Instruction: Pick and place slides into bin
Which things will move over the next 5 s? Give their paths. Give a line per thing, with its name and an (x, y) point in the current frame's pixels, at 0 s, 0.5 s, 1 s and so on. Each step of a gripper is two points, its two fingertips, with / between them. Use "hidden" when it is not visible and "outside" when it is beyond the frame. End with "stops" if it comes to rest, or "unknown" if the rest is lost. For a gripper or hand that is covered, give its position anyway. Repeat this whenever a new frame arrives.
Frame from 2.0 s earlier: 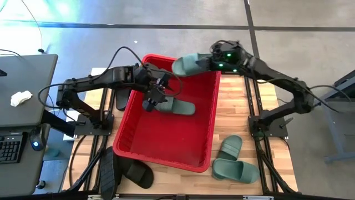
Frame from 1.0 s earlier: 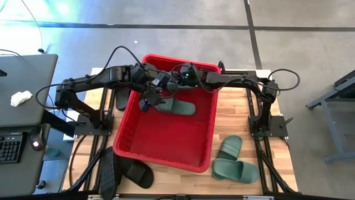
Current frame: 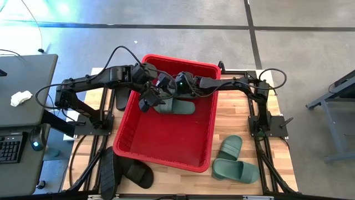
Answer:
robot's left gripper: (172, 95)/(166, 103) (173, 96)/(166, 104) (173, 97)/(166, 105) (173, 97)/(166, 105) (173, 97)/(166, 105) (172, 97)/(166, 105) (173, 95)/(167, 103) (170, 79)/(165, 87) (157, 64)/(154, 74) (157, 70)/(154, 79) (158, 70)/(154, 79)
robot's right gripper: (174, 87)/(174, 87) (172, 85)/(172, 85) (173, 85)/(173, 85) (171, 85)/(174, 86) (167, 94)/(169, 93) (172, 111)/(172, 109) (168, 116)/(168, 116) (168, 117)/(168, 117) (167, 116)/(167, 116) (167, 114)/(167, 114) (168, 107)/(168, 107)

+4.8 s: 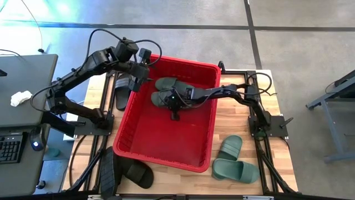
robot's right gripper: (167, 107)/(167, 107) (167, 109)/(167, 109) (167, 110)/(167, 110) (183, 125)/(183, 125) (195, 136)/(195, 136) (222, 152)/(222, 152) (235, 182)/(235, 182) (249, 174)/(249, 174) (244, 171)/(246, 170) (238, 171)/(246, 170) (240, 174)/(248, 173)

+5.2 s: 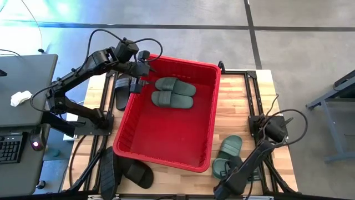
green slide sandal: (236, 171) (236, 171) (236, 171) (232, 180) (221, 193) (207, 190) (197, 173) (194, 152) (192, 143) (190, 142) (188, 142)
robot's left gripper: (157, 73)/(155, 83) (157, 73)/(155, 83) (157, 73)/(155, 83) (158, 76)/(155, 86) (159, 77)/(155, 87) (159, 85)/(153, 94) (157, 93)/(149, 102) (170, 101)/(163, 110) (171, 115)/(163, 122) (175, 118)/(169, 124) (171, 123)/(170, 125)
robot's right gripper: (241, 175)/(249, 174) (242, 175)/(248, 174) (245, 175)/(245, 175) (239, 179)/(239, 179) (232, 192)/(232, 192) (208, 187)/(208, 187) (206, 143)/(206, 143) (194, 123)/(194, 123) (189, 121)/(189, 121) stops

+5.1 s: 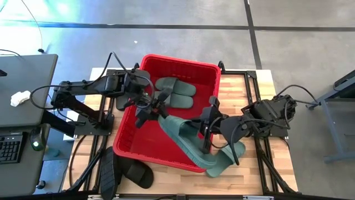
green slide sandal: (187, 142) (187, 126) (186, 111) (176, 109) (171, 110) (173, 116) (172, 118) (171, 120) (169, 121) (168, 121) (166, 124)
red plastic bin: (169, 113) (169, 113) (169, 113) (169, 113) (169, 113) (169, 113) (169, 114) (168, 114) (167, 115) (165, 116) (163, 118)
robot's left gripper: (172, 123)/(170, 124) (174, 117)/(173, 118) (169, 104)/(169, 105) (155, 101)/(154, 102) (156, 108)/(156, 108) (159, 111)/(159, 112) (157, 114)/(156, 114) (156, 113)/(153, 115) (156, 112)/(150, 115) (155, 111)/(146, 115) (153, 114)/(142, 117)
robot's right gripper: (187, 121)/(187, 121) (190, 121)/(191, 117) (198, 122)/(201, 114) (206, 113)/(210, 105) (208, 118)/(212, 111) (209, 130)/(214, 124) (207, 131)/(213, 125) stops

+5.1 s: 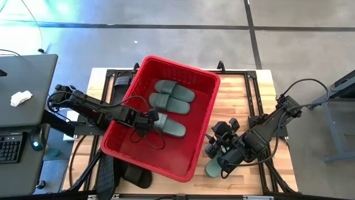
green slide sandal: (169, 103) (170, 103) (171, 104) (171, 104) (172, 104) (174, 104) (176, 104) (176, 104) (176, 104) (176, 104) (177, 102)
green slide sandal: (165, 124) (165, 124) (164, 124) (164, 124) (166, 124) (169, 125) (172, 126) (172, 126) (172, 126) (172, 126) (174, 123)
red plastic bin: (163, 118) (162, 119) (162, 119) (162, 119) (164, 119) (169, 119) (174, 119) (174, 119) (175, 119) (175, 119) (176, 116)
robot's left gripper: (153, 115)/(142, 117) (153, 112)/(142, 113) (152, 112)/(141, 111) (153, 107)/(142, 106) (162, 103)/(154, 107) (162, 118)/(155, 123) (160, 137)/(154, 140) (150, 158)/(145, 160) (150, 179)/(148, 180) (155, 185)/(155, 185) (170, 175)/(170, 175)
robot's right gripper: (206, 135)/(211, 129) (195, 137)/(199, 132) (182, 137)/(185, 131) (187, 139)/(191, 133) (195, 135)/(199, 129) (207, 129)/(211, 123) (207, 118)/(211, 112) (208, 116)/(213, 110) (210, 122)/(213, 115) (213, 132)/(215, 125) (225, 157)/(228, 149)

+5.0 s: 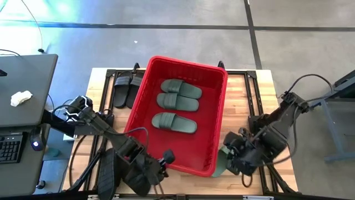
green slide sandal: (181, 89) (181, 86) (179, 84) (176, 83) stops
green slide sandal: (177, 102) (178, 99) (176, 97) (173, 96) stops
green slide sandal: (174, 123) (175, 119) (174, 118) (172, 116) (171, 116) (172, 116) stops
red plastic bin: (176, 116) (176, 112) (174, 110) (172, 108) (171, 107) (171, 107) (173, 106) stops
robot's left gripper: (170, 175)/(170, 175) (180, 166)/(180, 166) (185, 162)/(185, 162) (188, 162)/(188, 162) (185, 147)/(184, 148) (181, 142)/(180, 142) (181, 136)/(180, 136) (176, 132)/(176, 132) (175, 128)/(175, 128) (175, 124)/(174, 125) (168, 122)/(167, 123)
robot's right gripper: (225, 157)/(228, 149) (218, 176)/(221, 168) (210, 172)/(213, 164) (208, 164)/(211, 157) (211, 160)/(214, 153) (212, 158)/(216, 151) (216, 156)/(221, 149) (220, 155)/(225, 149) (229, 173)/(234, 166) (235, 166)/(241, 162) (234, 160)/(240, 157)

